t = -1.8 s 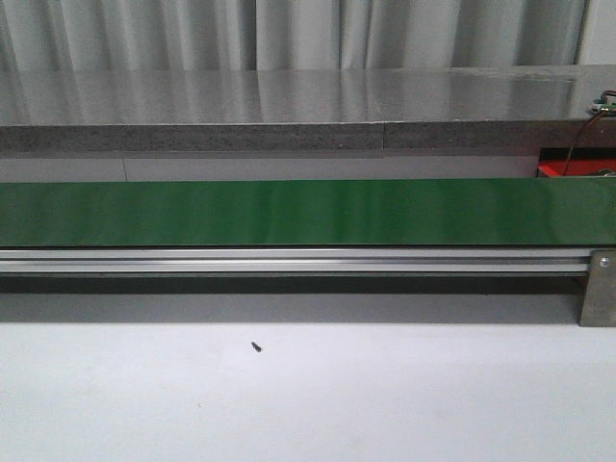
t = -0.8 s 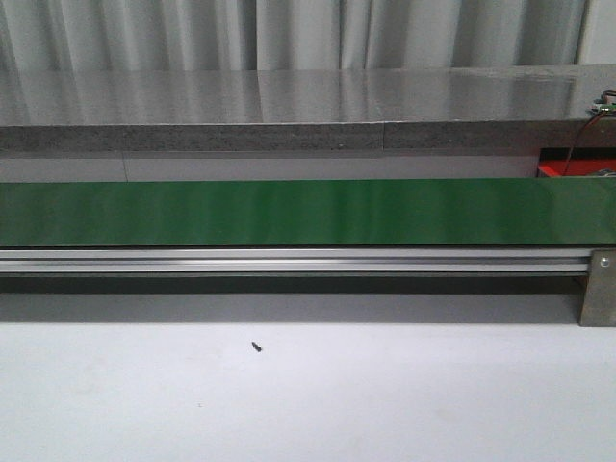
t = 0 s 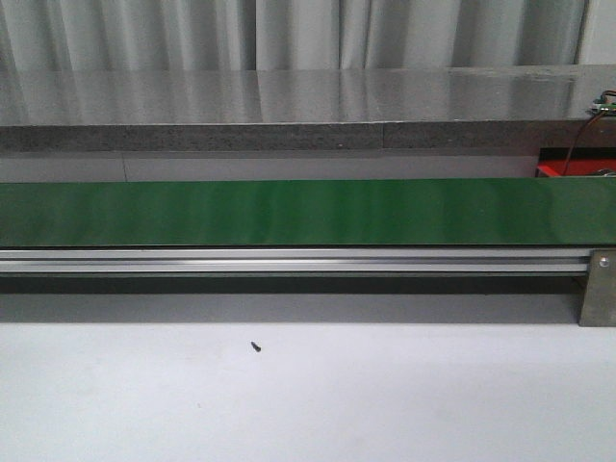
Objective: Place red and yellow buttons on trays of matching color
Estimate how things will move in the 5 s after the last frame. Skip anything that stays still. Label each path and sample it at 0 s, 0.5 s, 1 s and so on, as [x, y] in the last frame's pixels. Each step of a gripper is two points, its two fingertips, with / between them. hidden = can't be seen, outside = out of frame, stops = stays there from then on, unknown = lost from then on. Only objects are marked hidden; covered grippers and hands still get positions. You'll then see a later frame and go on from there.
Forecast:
yellow push button: hidden hidden hidden hidden hidden hidden [18, 180] [51, 179] [87, 179] [124, 178] [158, 178]

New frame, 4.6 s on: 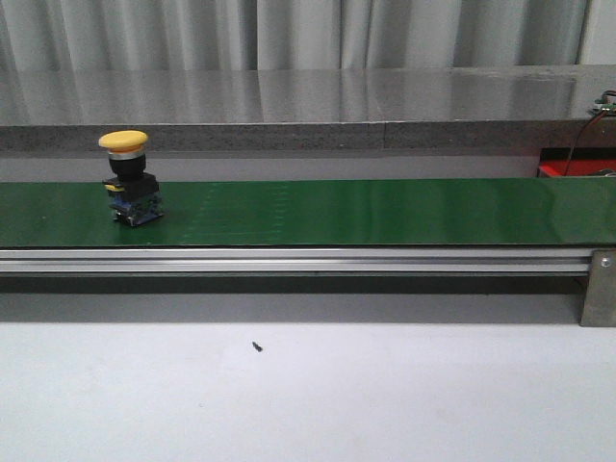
yellow push button: [131, 178] [165, 178] [200, 178] [235, 178] [270, 177] [306, 177] [343, 177] [377, 177] [416, 176] [455, 176] [497, 168]
red push button: hidden hidden hidden hidden hidden hidden [17, 183] [48, 182] [85, 182] [122, 181] [159, 181]
robot's right gripper: outside outside outside outside outside outside outside outside outside [566, 42]/outside [482, 106]/[548, 113]

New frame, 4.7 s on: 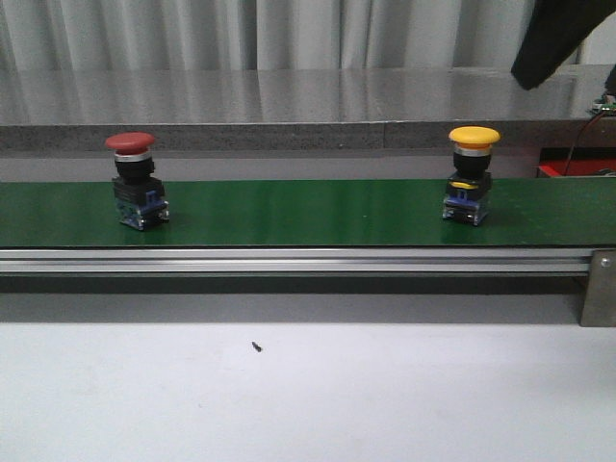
yellow push button: [471, 176] [514, 163] [557, 150] [592, 140] hidden hidden hidden hidden hidden hidden hidden
red push button: [138, 181] [173, 181] [209, 181] [245, 181] [281, 180] [318, 180] [357, 180] [398, 179] [436, 179] [474, 180] [521, 164]
robot's right gripper: [525, 71]/[597, 87] [481, 134]/[544, 135] [499, 166]/[532, 164] outside outside outside outside outside [566, 127]/outside [460, 145]/[511, 142] [470, 164]/[503, 163]

